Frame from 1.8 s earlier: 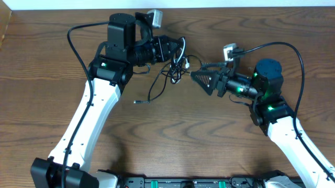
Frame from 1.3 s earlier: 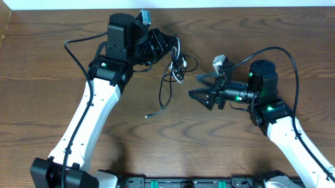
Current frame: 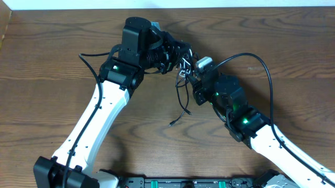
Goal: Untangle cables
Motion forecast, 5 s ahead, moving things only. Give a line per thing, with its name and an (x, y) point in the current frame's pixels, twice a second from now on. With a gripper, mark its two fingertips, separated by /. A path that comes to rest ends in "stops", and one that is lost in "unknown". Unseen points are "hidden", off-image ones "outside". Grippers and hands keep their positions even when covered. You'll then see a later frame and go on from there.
white cable: (185, 65) (180, 70) (175, 73) (171, 75) (172, 79) (159, 83) (147, 83) (156, 80) (163, 79) (168, 79) (170, 81)
short black cable: (182, 93) (180, 95) (177, 95) (172, 92) (175, 93) (164, 96) (158, 93) (166, 92) (174, 93) (178, 94) (181, 96)
long black cable: (186, 77) (182, 78) (180, 77) (181, 69) (189, 68) (179, 71) (166, 71) (173, 69) (179, 69) (183, 69) (184, 70)
robot's left gripper: (189, 47)/(190, 47) (189, 47)/(189, 46) (163, 44)/(164, 43) (142, 56)/(142, 55) (140, 63)/(141, 62) (139, 63)/(139, 62) (146, 61)/(146, 60) (153, 59)/(153, 58) (166, 58)/(167, 57) (169, 58)/(169, 57) (172, 60)/(172, 59)
robot's right gripper: (188, 75)/(197, 70) (191, 76)/(191, 76) (188, 80)/(188, 80) (195, 78)/(195, 78) (225, 75)/(225, 75) (223, 75)/(244, 77) (201, 84)/(221, 76) (179, 90)/(193, 78) (171, 94)/(182, 84) (178, 87)/(178, 87) (177, 86)/(182, 82)

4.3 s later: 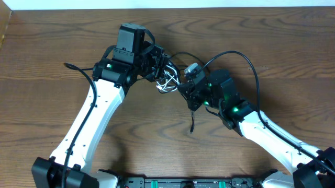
white cable: (168, 79) (169, 80) (171, 83) (172, 86) (170, 86) (163, 85) (156, 85) (149, 86) (154, 84) (158, 83) (159, 83)
short black cable: (178, 94) (180, 95) (180, 98) (179, 98) (179, 99) (173, 98) (164, 97) (155, 98) (160, 97) (165, 96) (168, 96)
long black cable: (183, 69) (184, 70) (184, 72) (183, 74) (178, 77) (170, 77) (167, 74) (166, 71) (168, 69) (170, 68) (172, 68)
robot's left gripper: (169, 58)/(169, 57) (170, 60)/(170, 59) (178, 63)/(178, 62) (177, 63)/(178, 62) (167, 59)/(167, 58) (143, 62)/(143, 60) (138, 65)/(138, 64) (143, 64)/(143, 63) (152, 62)/(152, 61) (152, 62)/(152, 61) (157, 64)/(157, 63)
robot's right gripper: (178, 88)/(178, 88) (177, 88)/(182, 84) (179, 84)/(180, 83) (180, 84)/(180, 84) (177, 85)/(177, 85) (178, 83)/(178, 83) (204, 75)/(204, 75) (207, 75)/(222, 74) (191, 90)/(205, 81) (173, 96)/(184, 85) (167, 91)/(175, 83)

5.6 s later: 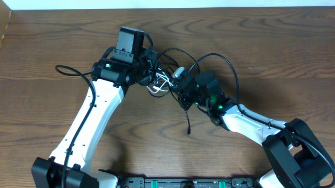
white cable: (161, 82) (156, 83) (148, 87) (143, 89) (144, 89) (146, 89) (150, 88) (153, 88) (154, 89) stops
short black cable: (172, 96) (166, 98) (154, 100) (150, 102) (151, 102) (154, 102) (158, 102) (162, 102) (163, 103) stops
long black cable: (174, 67) (171, 69) (168, 75) (168, 78) (169, 78) (170, 77) (172, 76) (174, 74) stops
robot's left gripper: (158, 64)/(158, 63) (147, 62)/(148, 61) (134, 63)/(135, 62) (133, 64)/(133, 63) (135, 65)/(135, 64) (138, 67)/(138, 66) (146, 69)/(146, 68) (150, 70)/(151, 69) (149, 69)/(149, 68) stops
robot's right gripper: (171, 88)/(171, 88) (167, 87)/(167, 87) (181, 83)/(181, 83) (188, 89)/(192, 85) (169, 97)/(177, 84) (160, 100)/(168, 87) (160, 100)/(167, 88) (164, 97)/(167, 91) (164, 93)/(164, 93) (161, 88)/(161, 88) (161, 88)/(161, 88)

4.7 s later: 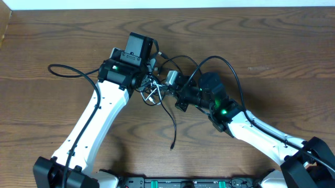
white cable: (152, 91) (154, 92) (157, 93) (150, 91) (146, 90) (149, 86) (161, 82) (164, 82) (165, 80) (166, 80) (170, 82)
short black cable: (161, 104) (164, 105) (166, 105) (157, 103) (148, 103) (149, 103) (157, 102) (153, 99) (151, 94) (150, 91) (152, 91)
long black cable: (174, 74) (175, 74) (177, 74) (174, 74) (166, 74) (166, 74) (179, 72) (181, 81) (178, 88) (177, 91) (179, 92)
robot's left gripper: (146, 69)/(146, 68) (150, 70)/(150, 69) (156, 70)/(156, 69) (143, 67)/(144, 66) (129, 67)/(130, 66) (134, 69)/(134, 68) (158, 64)/(159, 63) (161, 68)/(162, 68) (157, 65)/(158, 65) (163, 68)/(163, 68) (163, 68)/(164, 68)
robot's right gripper: (161, 87)/(161, 87) (162, 88)/(162, 88) (160, 87)/(160, 87) (159, 88)/(159, 88) (166, 94)/(166, 94) (171, 101)/(182, 84) (167, 97)/(181, 78) (170, 87)/(186, 71) (175, 81)/(193, 67) (171, 79)/(188, 62) (167, 81)/(182, 62)

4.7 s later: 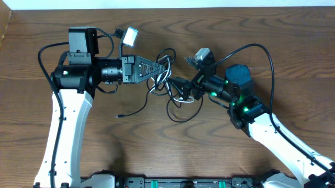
white cable: (167, 80) (171, 83) (178, 75) (190, 67) (203, 64) (200, 68) (196, 72) (198, 71) (208, 63) (211, 64) (208, 71)
short black cable: (151, 91) (153, 91) (161, 87) (175, 81) (187, 78) (186, 81) (186, 85) (188, 83) (195, 78) (196, 78) (192, 83)
long black cable: (177, 91) (180, 92) (186, 88) (198, 83) (207, 83) (203, 88) (200, 91) (202, 90) (209, 82) (212, 82) (212, 87)
robot's left gripper: (163, 68)/(163, 68) (169, 70)/(169, 70) (187, 75)/(187, 75) (171, 65)/(175, 65) (171, 73)/(186, 71) (171, 73)/(192, 74) (161, 66)/(184, 66) (161, 68)/(184, 68) (163, 73)/(183, 73) (172, 79)/(190, 80) (165, 75)/(178, 74)
robot's right gripper: (169, 79)/(185, 61) (165, 81)/(180, 61) (172, 64)/(173, 64) (189, 57)/(189, 57) (202, 52)/(202, 52) (198, 54)/(198, 54) (193, 61)/(193, 61) (194, 60)/(194, 60) (209, 50)/(209, 50) (210, 50)/(210, 50) (210, 57)/(210, 57)

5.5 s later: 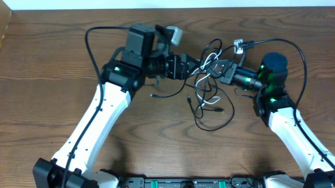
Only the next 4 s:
white cable: (206, 77) (208, 78) (202, 82) (194, 88) (196, 86) (191, 84) (190, 83) (195, 67) (192, 58)
short black cable: (189, 88) (189, 88) (183, 92) (175, 96) (180, 95) (173, 95) (173, 94) (176, 81) (174, 75)
long black cable: (212, 92) (212, 94) (208, 97) (204, 101) (204, 102) (205, 103) (204, 103) (200, 88) (194, 75)
robot's left gripper: (183, 60)/(198, 64) (190, 62)/(205, 71) (195, 64)/(209, 78) (190, 62)/(202, 72) (194, 67)/(195, 68) (188, 64)/(189, 64) (187, 63)/(188, 63) (190, 52)/(191, 53) (185, 46)/(186, 47)
robot's right gripper: (204, 64)/(204, 64) (206, 62)/(206, 62) (202, 63)/(202, 63) (189, 71)/(189, 71) (189, 72)/(190, 72) (194, 82)/(197, 83) (198, 89)/(204, 91) (195, 95)/(208, 98) (192, 91)/(205, 93)

